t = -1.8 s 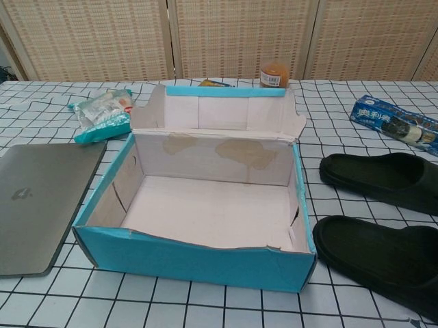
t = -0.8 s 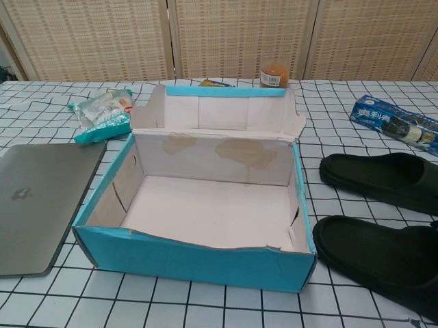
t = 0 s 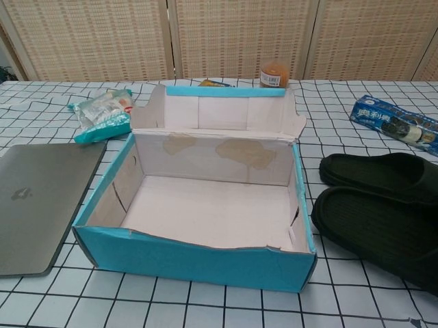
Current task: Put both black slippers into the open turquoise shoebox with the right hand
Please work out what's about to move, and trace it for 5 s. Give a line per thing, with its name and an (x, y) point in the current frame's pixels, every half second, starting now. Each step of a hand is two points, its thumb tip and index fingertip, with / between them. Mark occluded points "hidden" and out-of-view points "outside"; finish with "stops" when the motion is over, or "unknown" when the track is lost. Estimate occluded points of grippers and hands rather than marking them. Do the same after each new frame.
black slipper: (385, 234) (394, 143) (334, 163) (225, 189) (180, 172) (161, 185) (166, 208) (200, 217) (214, 215) (215, 220) (215, 222)
turquoise shoebox: (204, 193) (204, 193) (204, 193) (175, 188) (168, 187) (167, 187) (175, 191) (195, 195) (207, 192) stops
five-fingered robot hand: outside outside (357, 201)/(311, 126) (256, 208)/(222, 142) (209, 190)/(185, 125) (188, 203)/(171, 143) (191, 226)/(173, 171) (219, 227)/(196, 171) (226, 213)/(203, 147) (228, 220)/(203, 145) (257, 177)/(225, 128)

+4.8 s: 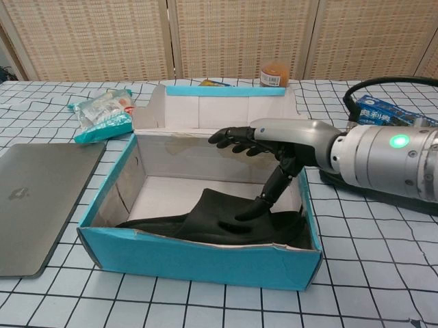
black slipper: (387, 180) (387, 180) (387, 180) (387, 180) (387, 180) (387, 180) (387, 180) (385, 176) (389, 112) (355, 94) (233, 136)
five-fingered robot hand: (236, 218)/(209, 141) (289, 115)/(250, 108) (426, 181)/(379, 119) (437, 197)/(421, 139) (435, 195)/(413, 143) (436, 197)/(415, 148) (436, 197)/(421, 160) (430, 193)/(422, 159) outside (437, 126)/(400, 63) (292, 167)/(262, 106)

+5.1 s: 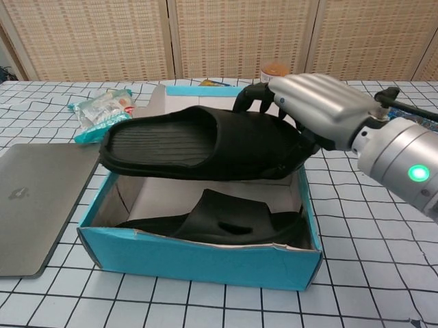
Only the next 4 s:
black slipper: (215, 222) (234, 218) (241, 213) (229, 221) (236, 221) (218, 241) (241, 195) (247, 218) (247, 224)
black slipper: (209, 145) (227, 156) (231, 162) (224, 172) (234, 180) (222, 187) (231, 166) (240, 174) (242, 176)
turquoise shoebox: (207, 192) (222, 186) (225, 181) (219, 185) (227, 184) (209, 200) (227, 183) (239, 187) (240, 188)
five-fingered robot hand: (264, 175)/(235, 115) (279, 183)/(247, 127) (283, 192)/(245, 136) (279, 204)/(240, 147) (291, 213)/(249, 156) (284, 215)/(231, 143) (294, 187)/(262, 132) (293, 194)/(267, 132) (328, 186)/(291, 106)

